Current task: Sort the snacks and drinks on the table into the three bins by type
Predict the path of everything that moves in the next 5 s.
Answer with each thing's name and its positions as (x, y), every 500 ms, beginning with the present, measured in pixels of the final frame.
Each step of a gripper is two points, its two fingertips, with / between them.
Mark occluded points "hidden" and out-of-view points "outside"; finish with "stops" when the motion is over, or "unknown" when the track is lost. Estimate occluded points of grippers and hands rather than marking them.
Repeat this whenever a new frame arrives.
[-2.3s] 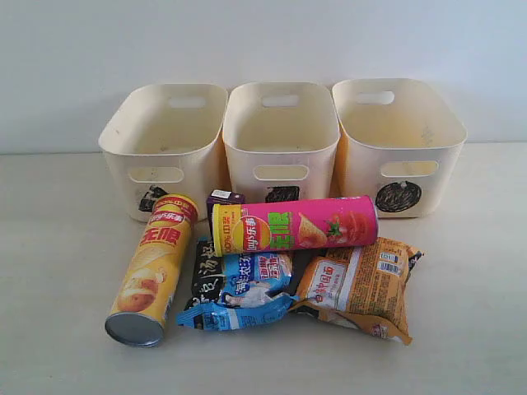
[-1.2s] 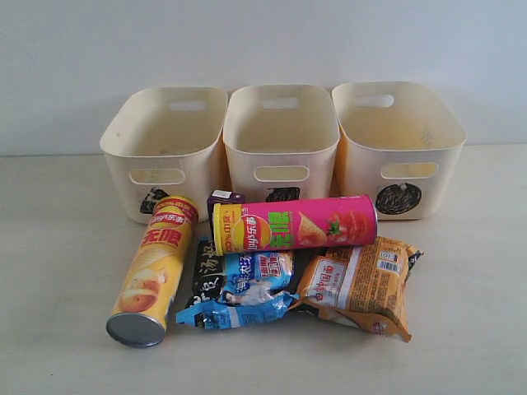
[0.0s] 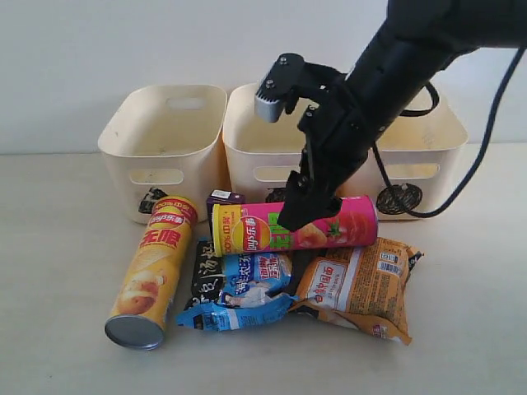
pink chip can: (295, 225) (295, 225) (295, 225) (290, 201) (281, 162) (173, 83) (146, 58) (145, 72) (151, 100) (161, 133) (168, 160)
robot's right gripper: (284, 223)/(304, 171) (283, 249)/(286, 196) (284, 256)/(283, 202) (290, 253)/(288, 215) (269, 191)/(277, 151) (131, 96)/(172, 71) (114, 61)/(157, 48) (116, 73)/(156, 62) (118, 80)/(160, 69) (97, 91)/(97, 91) (137, 163)/(137, 163)

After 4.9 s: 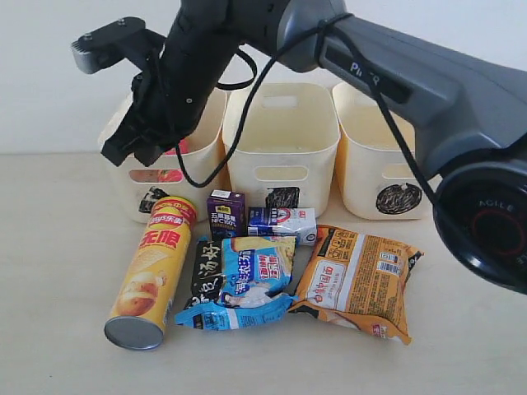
orange noodle packet: (358, 281) (358, 281) (358, 281) (358, 281) (357, 281) (351, 279) (371, 269) (388, 214) (394, 95) (420, 69) (399, 115)
robot's right gripper: (140, 159)/(140, 159) (179, 202)/(179, 202) (349, 232)/(349, 232) (383, 244)/(440, 247) (367, 273)/(427, 293) (337, 264)/(386, 291) (350, 274)/(372, 285) (381, 227)/(397, 235) (392, 79)/(409, 87) (419, 55)/(438, 61) (389, 74)/(417, 83)

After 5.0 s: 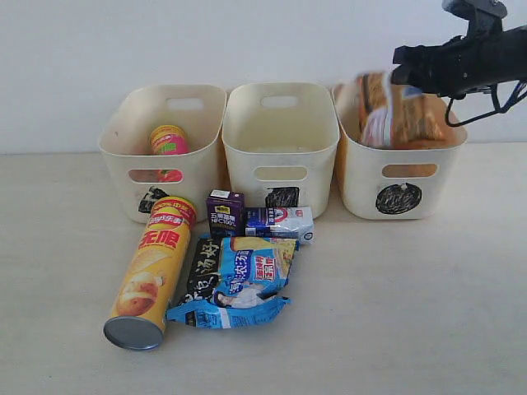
orange noodle packet: (399, 115) (394, 150) stops
blue noodle packet: (236, 282) (236, 282) (236, 282) (236, 282) (236, 282) (236, 282) (234, 282) (229, 282) (240, 289) (284, 219) (348, 96)
yellow chip can: (152, 272) (152, 272) (152, 272) (152, 272) (152, 272) (152, 272) (149, 272) (140, 272) (132, 272) (140, 272) (157, 272)
robot's right gripper: (389, 74)/(417, 83) (405, 65)/(414, 65) (421, 150)/(421, 150) (354, 213)/(355, 213) (281, 251)/(331, 253) (258, 262)/(307, 266) (246, 272)/(294, 280) (218, 268)/(264, 279) (232, 278)/(254, 281) (235, 223)/(248, 224) (339, 81)/(351, 86)

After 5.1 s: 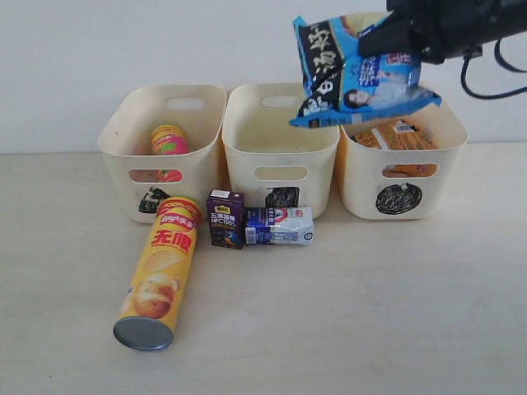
blue noodle packet: (361, 72) (382, 53) (392, 96) (391, 123) (387, 127) stops
yellow chip can: (161, 272) (163, 272) (151, 272) (144, 272) (148, 272) (159, 272) (162, 272) (156, 272) (148, 272) (147, 272) (153, 272)
robot's right gripper: (359, 44)/(370, 50) (386, 20)/(398, 25) (382, 71)/(411, 77) (387, 61)/(432, 62) (504, 70)/(504, 70) outside outside outside outside outside outside

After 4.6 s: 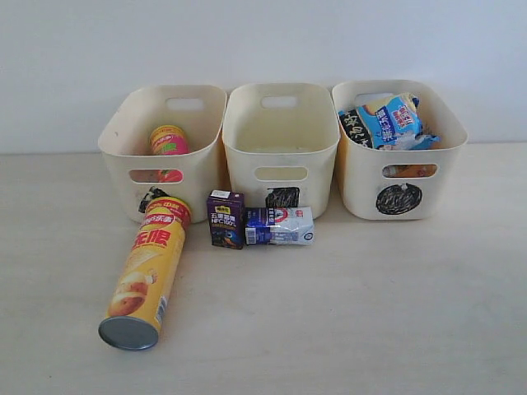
robot's left gripper: outside outside outside outside outside outside outside (2, 156)/(6, 157) (109, 214)/(148, 226) (138, 231)/(196, 247) (136, 266)/(187, 280)

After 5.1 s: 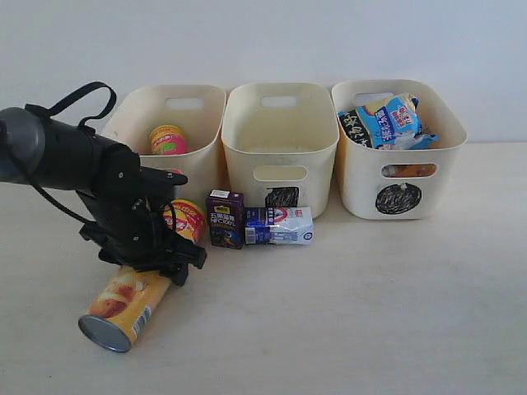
pink chip can: (168, 160) (168, 160) (168, 160) (168, 160) (168, 160) (170, 159) (176, 159) (181, 158) stops
yellow chip can: (145, 275) (93, 212) (104, 83) (122, 64) (139, 77) (149, 95) (152, 119) (154, 144) stops
robot's left gripper: (141, 271)/(182, 282) (95, 232)/(141, 247) (95, 62)/(145, 72) (126, 41)/(167, 46) (138, 71)/(175, 74) (136, 87)/(184, 89) (135, 85)/(171, 90) (122, 81)/(125, 82) (110, 115)/(112, 116) (177, 177)/(179, 178) (222, 178)/(222, 230)

